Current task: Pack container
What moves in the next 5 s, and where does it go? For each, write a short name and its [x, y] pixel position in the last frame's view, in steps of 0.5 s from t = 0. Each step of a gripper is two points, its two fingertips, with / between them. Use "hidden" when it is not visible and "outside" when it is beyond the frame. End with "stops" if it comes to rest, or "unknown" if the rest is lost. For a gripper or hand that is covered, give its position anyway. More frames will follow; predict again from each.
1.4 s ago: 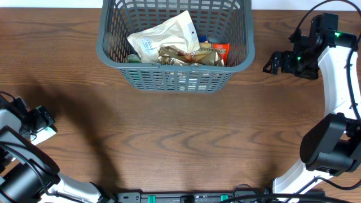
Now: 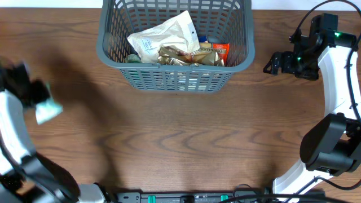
small teal packet: [47, 105] [58, 46] hidden [142, 42] [146, 38] stops
robot's left gripper: [41, 89]/[43, 88] [104, 10]/[106, 12] [143, 26]/[144, 28] [128, 10]/[150, 33] [50, 49]/[91, 57] [72, 96]/[108, 102] [87, 105]/[119, 112] stops
robot's right gripper: [269, 70]/[295, 75] [269, 70]/[295, 75] [269, 70]/[295, 75] [270, 63]/[297, 66] [282, 41]/[315, 43] [270, 67]/[306, 66] [247, 118]/[278, 113] [248, 134]/[278, 130] [255, 128]/[287, 125] [247, 115]/[277, 111] [246, 116]/[277, 111]

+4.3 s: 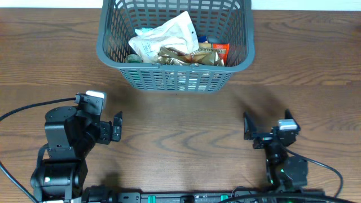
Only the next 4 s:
robot's left gripper: [88, 105]/[120, 113] [88, 105]/[120, 113] [88, 105]/[120, 113] [91, 127]/[123, 136] [101, 108]/[131, 118] stops

